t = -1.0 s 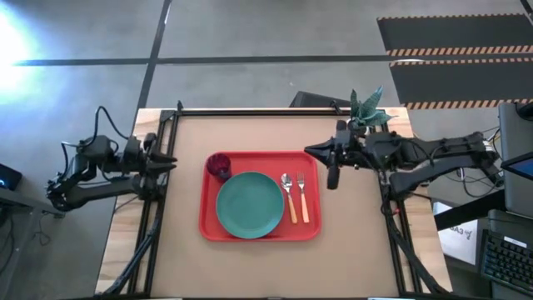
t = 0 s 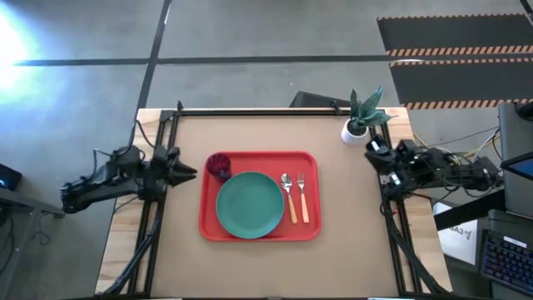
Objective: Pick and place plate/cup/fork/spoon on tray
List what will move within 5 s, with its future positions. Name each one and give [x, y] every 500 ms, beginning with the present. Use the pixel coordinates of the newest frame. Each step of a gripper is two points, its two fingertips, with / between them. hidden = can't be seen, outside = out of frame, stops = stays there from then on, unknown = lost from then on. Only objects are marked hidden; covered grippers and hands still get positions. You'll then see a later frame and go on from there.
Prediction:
left gripper: [197, 172]/[197, 177] [201, 166]/[200, 170] [204, 161]/[203, 163] [206, 158]/[205, 161] [206, 159]/[206, 161] [207, 160]/[206, 162] [207, 164]/[206, 166] [207, 167]/[206, 170] stops
right gripper: [365, 155]/[366, 153] [358, 165]/[359, 163] [351, 175]/[352, 173] [341, 180]/[342, 179] [336, 170]/[337, 168] [343, 164]/[343, 161] [341, 170]/[341, 168] [339, 177]/[339, 175] [337, 182]/[337, 180] stops

